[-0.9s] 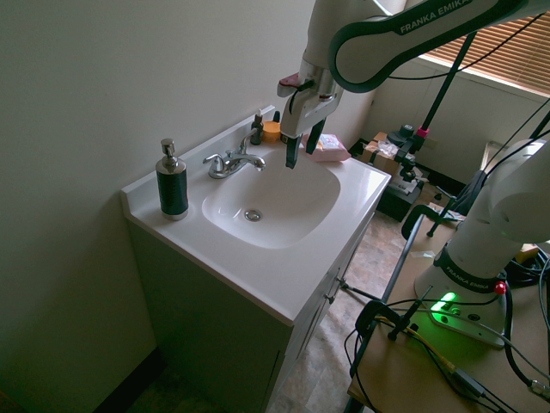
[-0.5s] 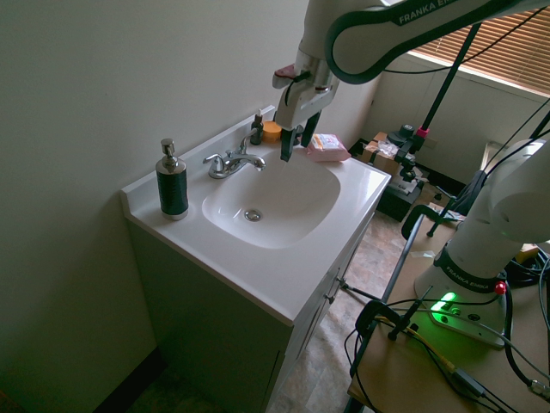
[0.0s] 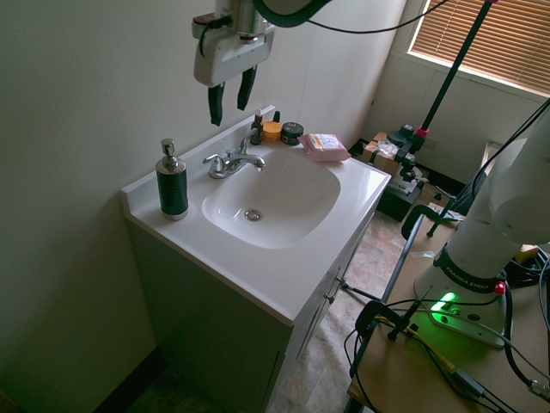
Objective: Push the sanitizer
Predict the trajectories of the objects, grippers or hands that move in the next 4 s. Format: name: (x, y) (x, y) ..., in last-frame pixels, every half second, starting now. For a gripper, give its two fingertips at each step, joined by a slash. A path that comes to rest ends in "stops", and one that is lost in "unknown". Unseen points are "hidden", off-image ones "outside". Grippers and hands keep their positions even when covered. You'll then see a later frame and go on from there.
robot gripper: (217, 125)/(241, 109) (172, 117)/(193, 106) (166, 119)/(177, 113) (169, 131)/(173, 130) (170, 142)/(173, 141) (169, 148)/(173, 147) (195, 143)/(202, 141) (228, 136)/(238, 131) (260, 128)/(274, 122)

